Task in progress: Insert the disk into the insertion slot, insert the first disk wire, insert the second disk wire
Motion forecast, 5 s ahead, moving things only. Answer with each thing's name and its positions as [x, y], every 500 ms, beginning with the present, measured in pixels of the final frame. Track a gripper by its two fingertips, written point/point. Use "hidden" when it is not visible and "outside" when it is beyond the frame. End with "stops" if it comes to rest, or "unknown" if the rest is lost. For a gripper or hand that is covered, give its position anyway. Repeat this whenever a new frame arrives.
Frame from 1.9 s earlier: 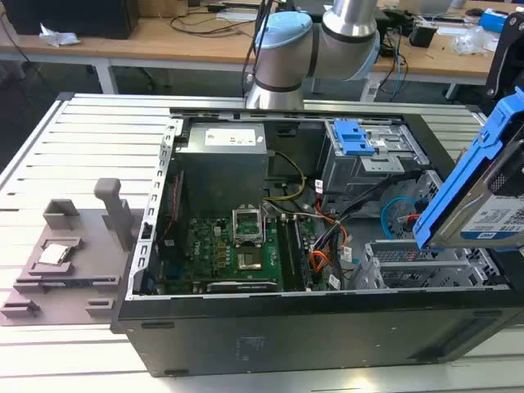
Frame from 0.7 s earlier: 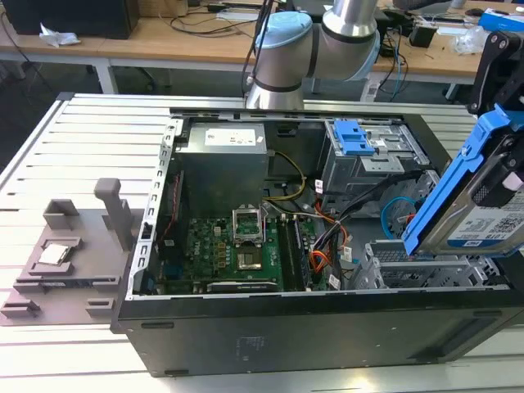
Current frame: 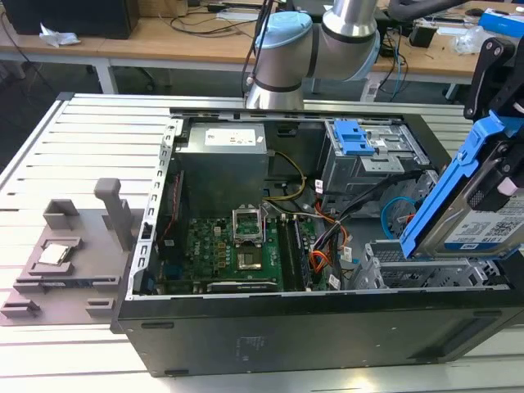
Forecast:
hard disk in blue caddy: [494, 193] [492, 195] [491, 197] [489, 199] [487, 202] [485, 204] [483, 207] [481, 208] [477, 208] [474, 207] [469, 205]
gripper: [468, 175]/[484, 198] [466, 178]/[482, 200] [464, 179]/[480, 202] [463, 181]/[478, 204] [461, 183]/[477, 206] [460, 185]/[475, 208] [457, 189]/[472, 212] [454, 191]/[469, 214] [450, 188]/[464, 210] [446, 187]/[460, 208] [442, 189]/[456, 210]

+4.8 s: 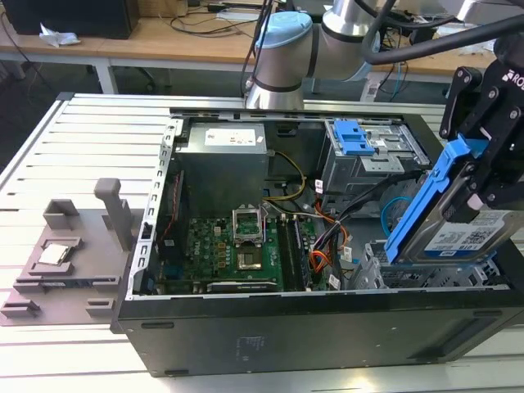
hard disk in blue caddy: [472, 206] [465, 203] [460, 202] [458, 202] [453, 206] [449, 209] [445, 214] [441, 220] [438, 225] [430, 237] [411, 266]
gripper: [445, 189]/[458, 210] [438, 186]/[450, 207] [433, 188]/[445, 209] [431, 188]/[442, 208] [428, 187]/[439, 207] [424, 193]/[435, 213] [422, 197]/[433, 216] [418, 204]/[428, 223] [414, 209]/[424, 229] stops

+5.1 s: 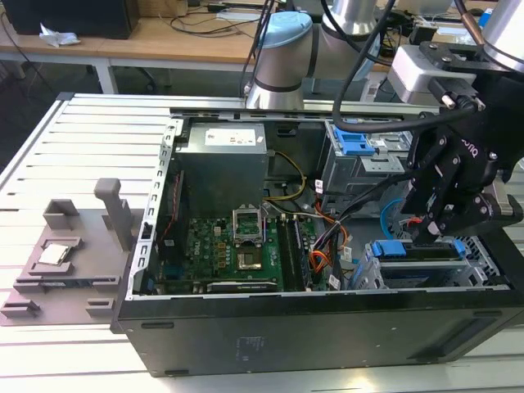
gripper: [413, 207]/[425, 232] [413, 208]/[425, 231] [417, 218]/[419, 222] [418, 220]/[419, 220] [419, 220]/[419, 220] [422, 220]/[423, 220] [425, 223]/[425, 223] [426, 227]/[426, 227] stops

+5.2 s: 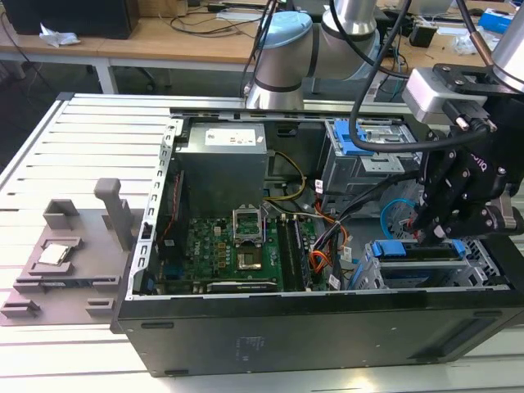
gripper: [425, 223]/[429, 232] [422, 216]/[434, 238] [424, 214]/[436, 237] [426, 213]/[438, 235] [430, 213]/[441, 235] [431, 216]/[443, 237] [431, 215]/[443, 237] [432, 214]/[444, 235] [432, 214]/[443, 235] [434, 220]/[439, 230] [436, 223]/[438, 227]

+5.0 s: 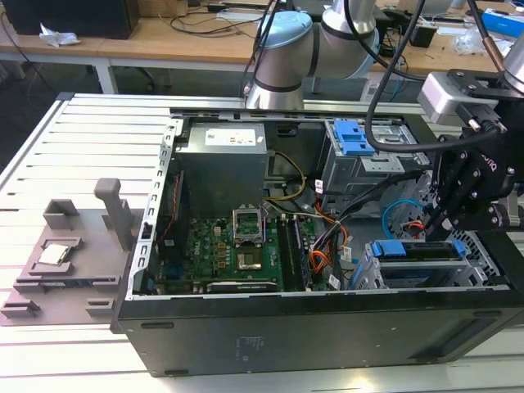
gripper: [436, 223]/[438, 227] [436, 223]/[438, 227] [435, 226]/[437, 229] [434, 230]/[436, 234] [434, 235]/[436, 239] [434, 237]/[435, 241] [437, 233]/[439, 237] [436, 228]/[438, 232] stops

